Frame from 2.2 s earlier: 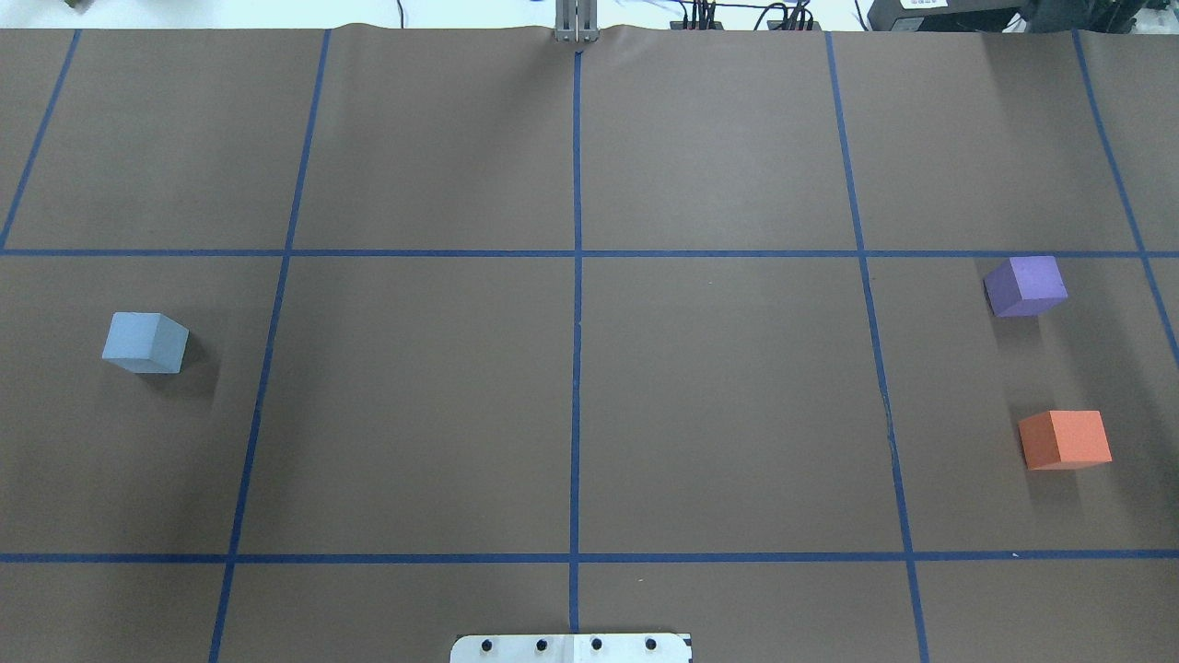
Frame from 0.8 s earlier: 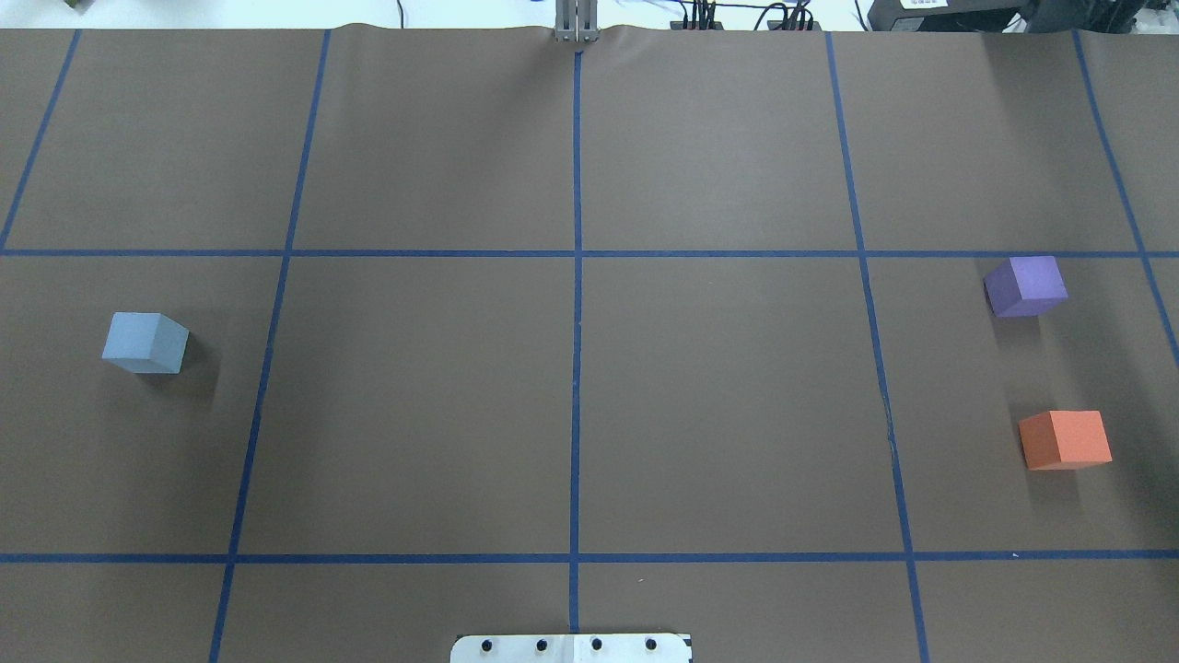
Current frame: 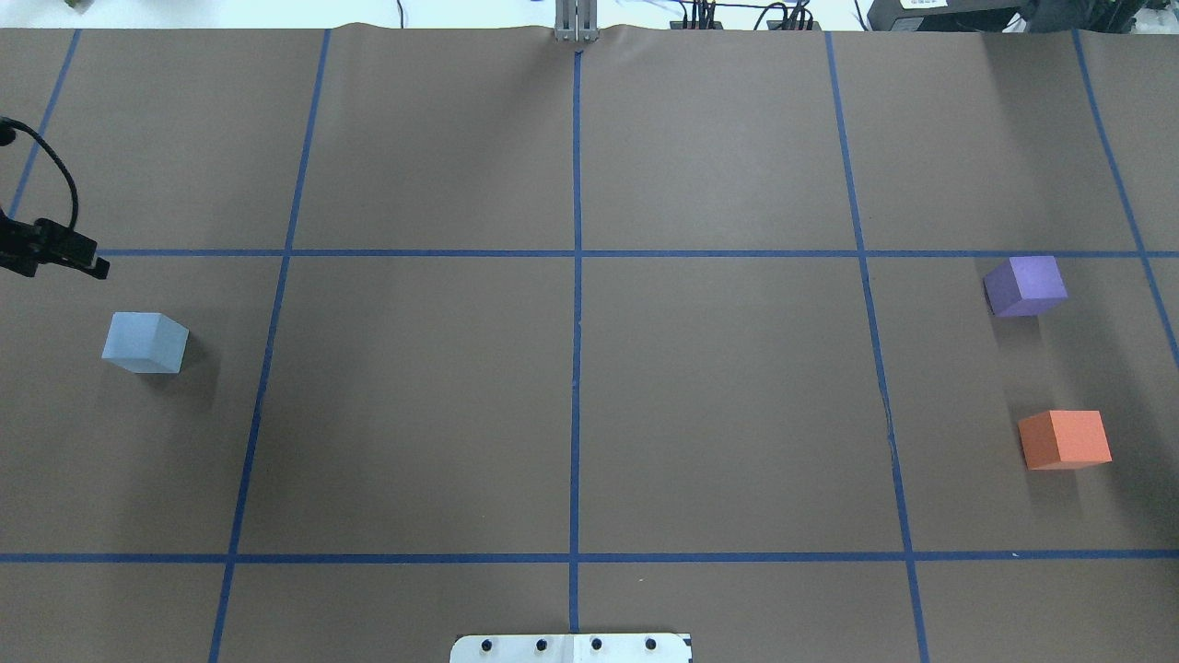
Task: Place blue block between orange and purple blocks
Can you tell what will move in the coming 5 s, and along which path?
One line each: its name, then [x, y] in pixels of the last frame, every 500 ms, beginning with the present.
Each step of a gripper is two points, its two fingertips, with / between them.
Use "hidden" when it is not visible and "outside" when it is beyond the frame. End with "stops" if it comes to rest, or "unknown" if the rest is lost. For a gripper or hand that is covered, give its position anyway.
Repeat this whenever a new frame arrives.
light blue block: [145, 343] [145, 343] [149, 341] [183, 330] [297, 310] [426, 321] [493, 340] [538, 355] [575, 367] stops
robot's left gripper: [46, 274]/[112, 277] [97, 315]/[165, 320] [110, 337]/[178, 344] [150, 339]/[193, 344] [273, 291]/[314, 292] [466, 334]/[507, 331] [552, 367]/[592, 365] [541, 350]/[610, 349] [420, 258]/[497, 265] [127, 168]/[205, 197] outside
robot's right gripper: outside outside outside outside outside outside outside outside [1104, 213]/[1166, 198] [876, 225]/[948, 224] [660, 288]/[741, 285]

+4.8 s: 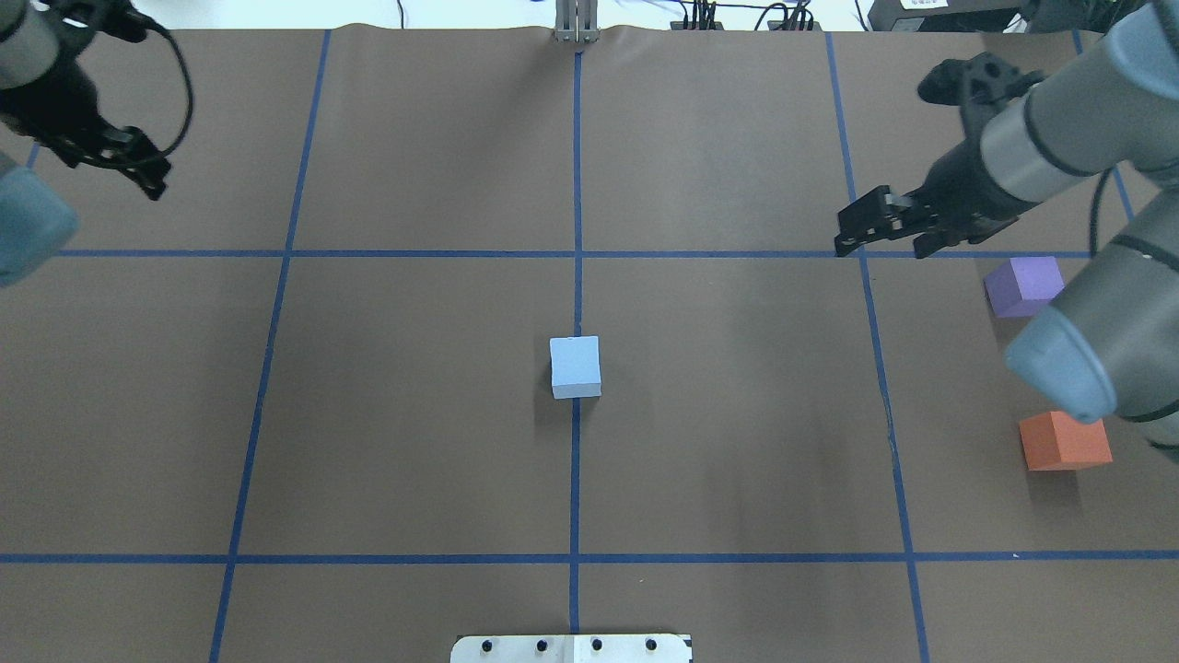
light blue block: [575, 367] [575, 367] [575, 367] [577, 365] [633, 339] [688, 313] [770, 302] [899, 318] [1029, 334] [1045, 345] [1054, 355]
robot's right gripper: [719, 266]/[797, 266] [561, 327]/[639, 322] [534, 357]/[605, 352] [539, 367]/[607, 361] [545, 368]/[600, 362] [598, 335]/[641, 331] [757, 275]/[803, 268] [905, 290]/[950, 284] [1006, 327]/[1047, 322] [1041, 353]/[1079, 350] [1027, 344]/[1085, 343]

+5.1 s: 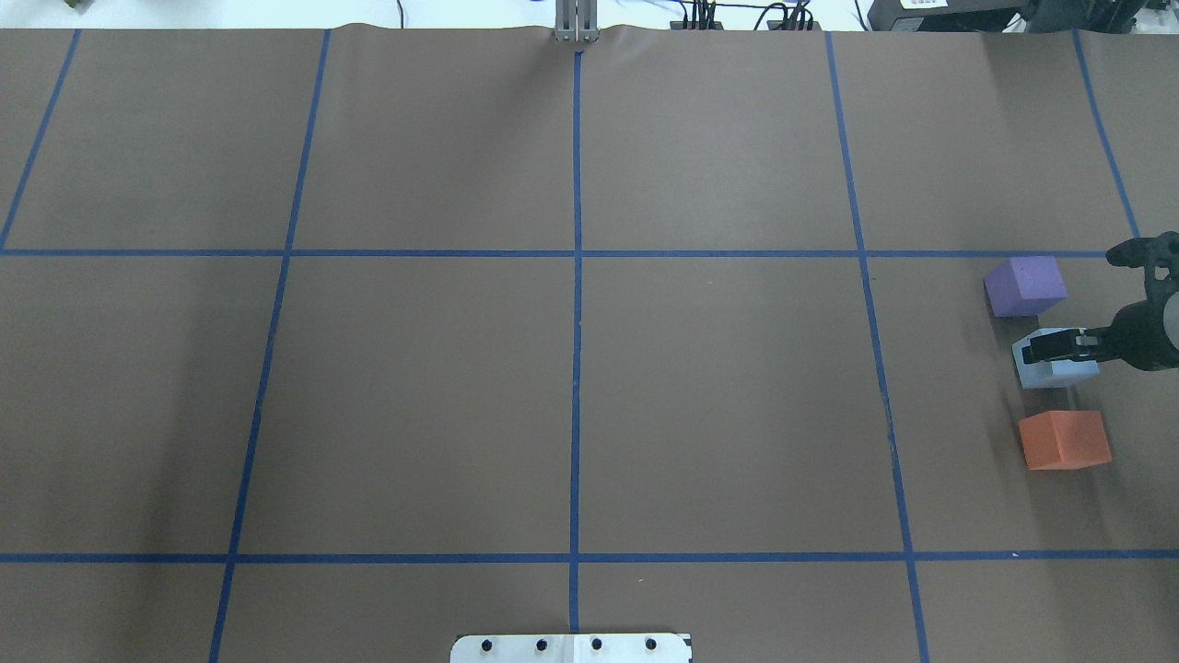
robot's right gripper: [1026, 343]/[1089, 341] [1100, 313]/[1164, 304] outside outside outside outside stops

